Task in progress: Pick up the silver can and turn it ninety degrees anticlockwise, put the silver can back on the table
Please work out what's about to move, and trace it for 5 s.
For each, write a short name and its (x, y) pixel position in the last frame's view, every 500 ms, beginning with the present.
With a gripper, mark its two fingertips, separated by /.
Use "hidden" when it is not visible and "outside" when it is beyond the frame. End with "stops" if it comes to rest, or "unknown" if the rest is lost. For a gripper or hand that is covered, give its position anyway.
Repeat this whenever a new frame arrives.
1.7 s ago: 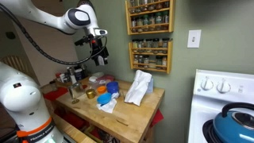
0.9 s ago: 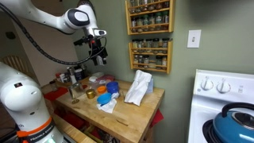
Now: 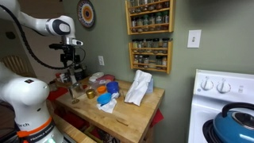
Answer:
silver can: (76, 91) (76, 91) (76, 91) (76, 91) (76, 91) (76, 91) (76, 91) (76, 91) (76, 91) (76, 88) (75, 81)
gripper: (77, 69)/(67, 68) (76, 70)/(68, 68) (73, 74)/(66, 72) (71, 80)/(63, 78) (72, 81)/(64, 79) (76, 83)/(68, 82) (78, 86)/(71, 84) (78, 88)/(72, 86) (78, 89)/(74, 88) (78, 87)/(74, 85) (77, 78)/(73, 77)

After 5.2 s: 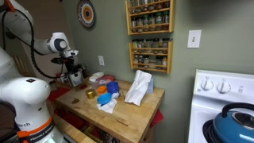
silver can: (75, 78) (75, 78) (73, 79) (73, 79) (74, 79) (75, 81) (76, 84) (77, 87) (77, 89) stops
gripper: (77, 76)/(73, 75) (77, 75)/(72, 75) (77, 75)/(70, 76) (77, 75)/(70, 77) (77, 75)/(70, 78) (77, 76)/(71, 79) (79, 78)/(73, 81) (80, 83)/(74, 86) (80, 85)/(74, 88) stops

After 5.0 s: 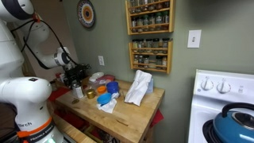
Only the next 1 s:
gripper: (81, 85)/(73, 89) (81, 80)/(72, 85) (80, 66)/(70, 71)

